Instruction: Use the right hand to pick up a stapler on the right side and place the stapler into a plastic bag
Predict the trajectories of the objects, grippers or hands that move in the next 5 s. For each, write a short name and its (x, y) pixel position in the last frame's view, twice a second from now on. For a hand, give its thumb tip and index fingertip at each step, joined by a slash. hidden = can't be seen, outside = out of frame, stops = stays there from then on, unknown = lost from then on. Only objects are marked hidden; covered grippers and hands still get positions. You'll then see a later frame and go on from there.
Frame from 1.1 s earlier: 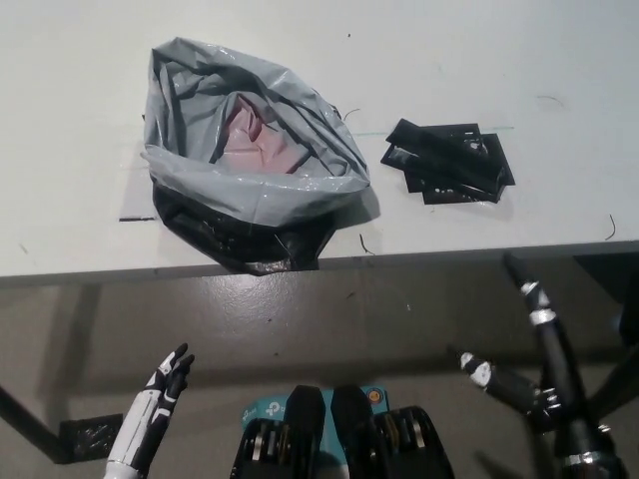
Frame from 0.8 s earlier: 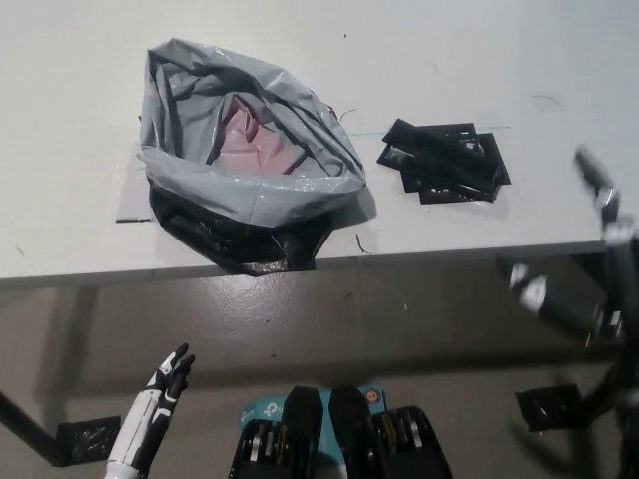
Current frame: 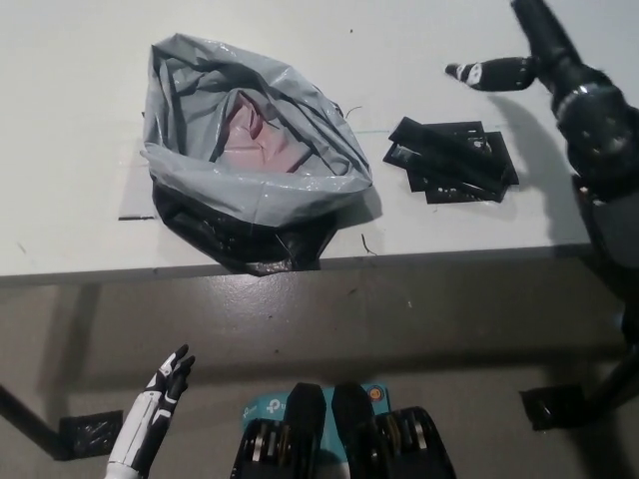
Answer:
black stapler: (443, 162) (443, 162) (443, 162) (441, 161) (436, 157) (432, 124) (404, 40) (277, 32) (263, 115) (244, 161) (244, 161)
left hand: (183, 373)/(187, 346) (186, 370)/(189, 334) (187, 367)/(190, 331) (197, 370)/(191, 332) (211, 371)/(191, 329) (215, 363)/(195, 320) (209, 363)/(195, 324) (194, 360)/(196, 326) (202, 361)/(205, 325) (208, 362)/(211, 325) (210, 361)/(213, 325)
right hand: (446, 69)/(494, 0) (407, 149)/(417, 70) (396, 177)/(405, 95) (414, 182)/(428, 119) (419, 163)/(440, 121) (419, 121)/(443, 93) (391, 26)/(424, 10) (250, 7)/(285, 0) (243, 122)/(263, 66) (253, 129)/(257, 47) outside

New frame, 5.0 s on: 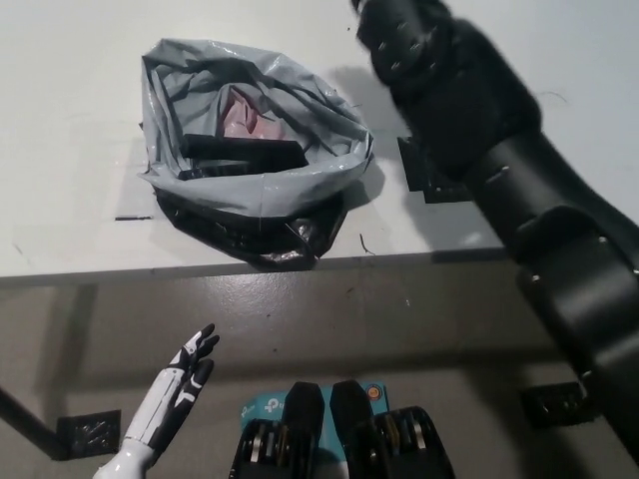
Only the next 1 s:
left hand: (210, 361)/(213, 325) (213, 344)/(216, 310) (215, 338)/(218, 305)
right hand: outside (373, 127)/(410, 5) (408, 248)/(456, 146)

